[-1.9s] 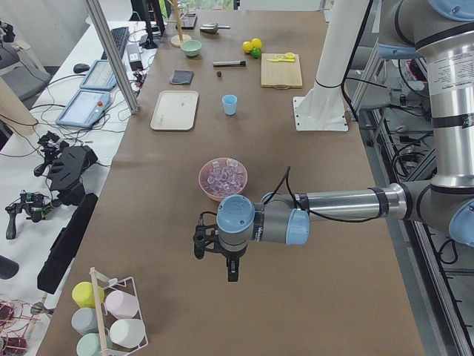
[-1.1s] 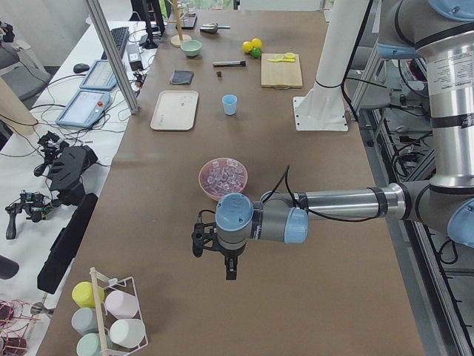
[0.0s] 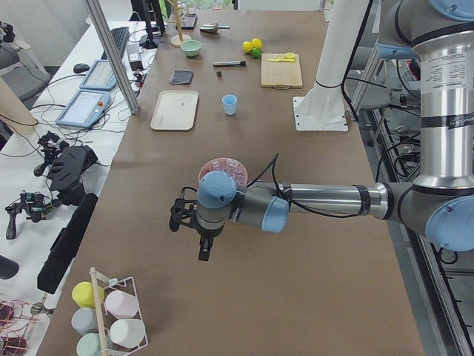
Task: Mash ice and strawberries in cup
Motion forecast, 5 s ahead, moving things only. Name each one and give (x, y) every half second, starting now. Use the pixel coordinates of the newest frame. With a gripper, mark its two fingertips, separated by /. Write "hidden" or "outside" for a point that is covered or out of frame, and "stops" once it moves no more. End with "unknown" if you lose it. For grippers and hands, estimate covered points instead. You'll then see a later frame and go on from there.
robot's left gripper: (204, 255)/(209, 228) (191, 233)/(201, 209) (200, 208)/(209, 187) (211, 179)/(221, 161) (212, 167)/(229, 155) (203, 160)/(222, 156) (209, 151)/(228, 150) (208, 152)/(228, 155) (208, 154)/(227, 160) (212, 159)/(230, 166) (217, 160)/(235, 166)

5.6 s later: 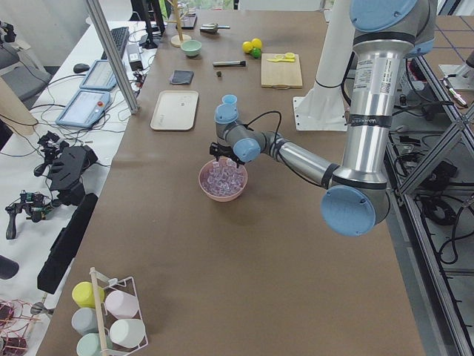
clear ice cube: (232, 163) (232, 162) (232, 162) (232, 162) (231, 163) (229, 160) (220, 150) (212, 140) hidden hidden hidden
robot's left gripper: (219, 161)/(237, 167) (221, 160)/(239, 167) (223, 161)/(240, 167) (225, 162)/(240, 168) (228, 166)/(237, 169) (227, 164)/(236, 167) (214, 156)/(224, 157) (207, 148)/(216, 143) (208, 137)/(213, 129) (224, 128)/(224, 119) (236, 119)/(234, 111)

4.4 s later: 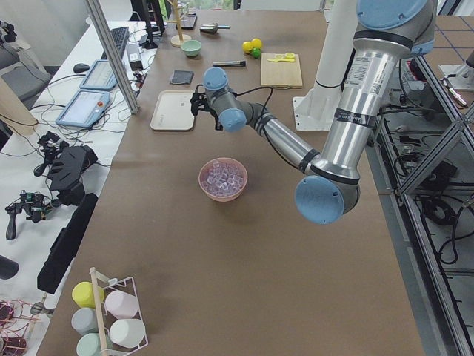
robot's left gripper: (221, 130)/(222, 121) (235, 122)/(234, 114) (237, 106)/(235, 99) (236, 101)/(234, 94) (232, 100)/(230, 93) (230, 101)/(228, 94) (232, 100)/(230, 93) (231, 101)/(228, 90) (231, 102)/(229, 87) (232, 111)/(233, 96) (228, 126)/(231, 111)

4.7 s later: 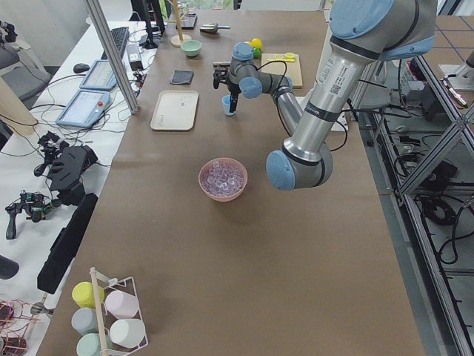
clear ice cube: (221, 173) (221, 173) (221, 173) (221, 173) (221, 173) (221, 173) (221, 173) (221, 173) (220, 172) (219, 170) (215, 148)
robot's left gripper: (231, 114)/(233, 99) (226, 134)/(230, 120) (222, 152)/(228, 138) (222, 169)/(231, 155) (223, 176)/(231, 162) (225, 175)/(230, 166) (225, 174)/(229, 167) (223, 176)/(228, 168) (223, 175)/(227, 169) (222, 172)/(225, 168) (212, 156)/(215, 152)

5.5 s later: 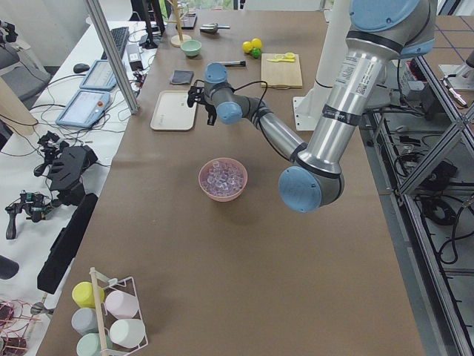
clear ice cube: (210, 123) (219, 107) (226, 98) hidden hidden hidden hidden hidden hidden hidden hidden
robot's left gripper: (212, 125)/(213, 121) (218, 107)/(218, 103) (225, 97)/(224, 93) (227, 98)/(226, 93) (230, 105)/(229, 90) (220, 115)/(223, 102) (199, 147)/(207, 134) (199, 201)/(208, 182) (209, 224)/(214, 201) (212, 229)/(215, 206) (211, 228)/(215, 205)
robot's right gripper: (243, 11)/(243, 6) (243, 11)/(243, 6) (243, 11)/(243, 6) (244, 11)/(243, 6) (243, 11)/(243, 6) (243, 11)/(243, 6) (243, 11)/(243, 6) (239, 13)/(239, 8) (227, 23)/(229, 18) (221, 43)/(223, 36) (221, 63)/(223, 55)

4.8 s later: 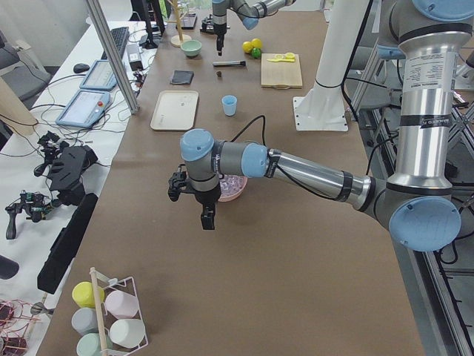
dark red strawberry: (219, 73) (219, 73) (219, 73) (219, 73) (218, 73) (214, 75) (215, 79) (225, 84) (232, 92) (231, 95) hidden
robot's right gripper: (222, 57)/(223, 49) (219, 71)/(220, 63) (219, 75)/(220, 67) (220, 78)/(221, 70) (219, 77)/(220, 74) (214, 79)/(214, 76) (213, 82)/(214, 79) (227, 89)/(227, 85) (232, 96)/(233, 92) (231, 98)/(232, 94) (228, 96)/(229, 87)

